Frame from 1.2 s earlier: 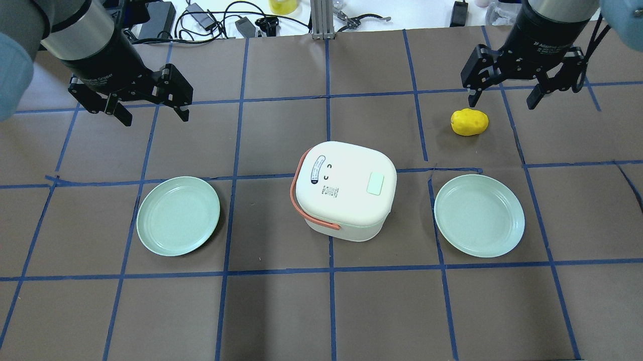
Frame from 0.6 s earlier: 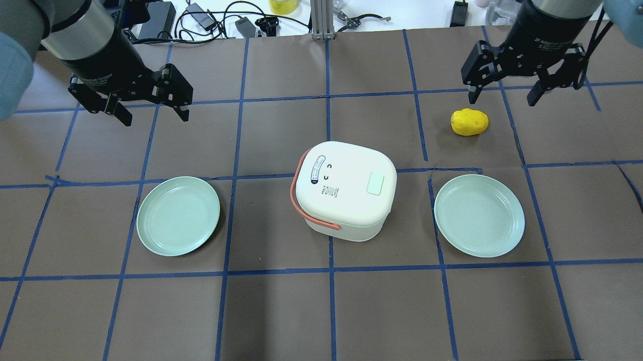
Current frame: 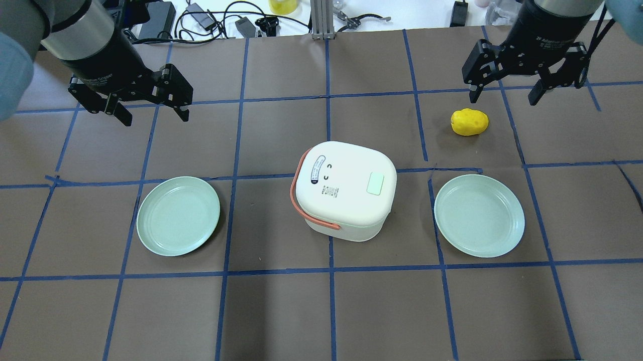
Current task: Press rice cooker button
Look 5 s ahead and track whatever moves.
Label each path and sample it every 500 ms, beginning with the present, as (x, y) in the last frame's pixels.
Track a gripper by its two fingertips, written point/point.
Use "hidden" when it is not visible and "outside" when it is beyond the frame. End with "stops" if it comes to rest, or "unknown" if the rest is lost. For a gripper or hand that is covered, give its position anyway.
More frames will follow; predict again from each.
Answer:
white rice cooker lid: (347, 183) (347, 183) (347, 183) (347, 183) (347, 183) (347, 183) (347, 183) (347, 183) (347, 183) (347, 183) (325, 167)
robot's right gripper: (474, 98)/(529, 99) (475, 95)/(531, 97) (446, 94)/(480, 97) (405, 125)/(405, 125) (384, 158)/(384, 158) (381, 173)/(381, 173) (377, 177)/(377, 177) (377, 179)/(377, 179) (376, 179)/(376, 179) (376, 178)/(376, 178) (371, 153)/(380, 154)

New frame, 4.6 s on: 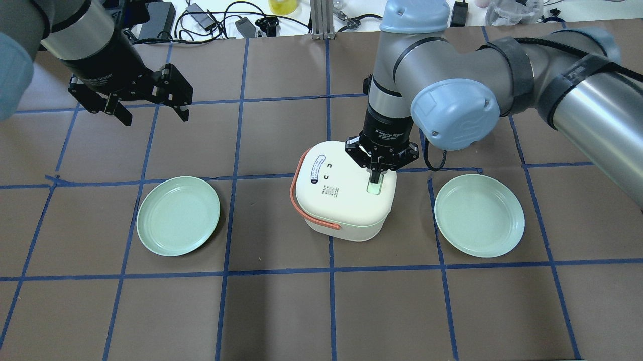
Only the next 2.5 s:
white rice cooker lid: (347, 183) (323, 165) (300, 148) stops
robot's right gripper: (376, 178)/(376, 178) (368, 147)/(383, 149) (365, 86)/(414, 93) (420, 63)/(474, 67) (468, 64)/(523, 68) (469, 75)/(524, 80)

